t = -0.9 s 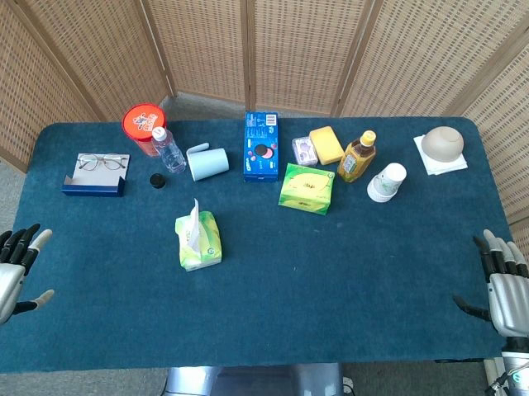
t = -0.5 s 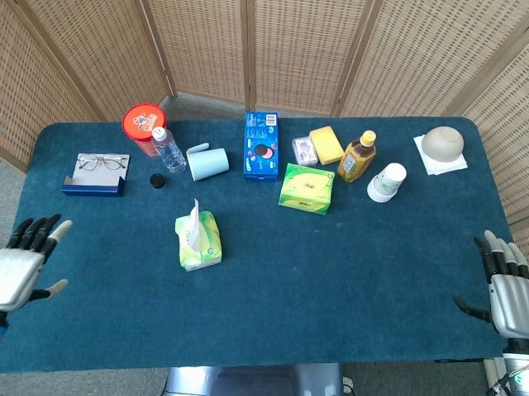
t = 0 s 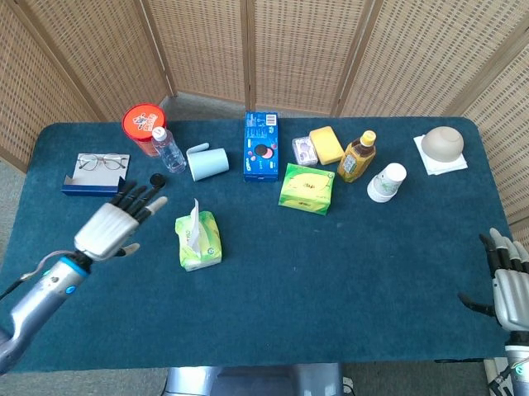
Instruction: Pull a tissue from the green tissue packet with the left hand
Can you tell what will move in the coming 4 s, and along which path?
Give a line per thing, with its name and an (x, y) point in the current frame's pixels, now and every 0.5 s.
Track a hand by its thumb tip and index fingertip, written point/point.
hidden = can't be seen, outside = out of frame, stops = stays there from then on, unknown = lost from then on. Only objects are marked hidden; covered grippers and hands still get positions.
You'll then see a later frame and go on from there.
white tissue: (194, 231) (194, 231) (195, 233) (190, 227) (190, 255) (194, 305) (163, 318) (141, 317) (141, 317)
left robot hand: (138, 245)/(166, 199) (182, 240)/(217, 200) (195, 233)/(214, 217) (186, 219)/(198, 213) (177, 242)/(189, 237) (178, 298)/(189, 294) (147, 313)/(158, 309) (105, 327)/(148, 288) (79, 292)/(92, 236)
right robot hand: (460, 295)/(480, 235) (460, 294)/(480, 234) (457, 295)/(478, 235) (454, 297)/(473, 236) (450, 298)/(467, 238) (448, 299)/(465, 239) stops

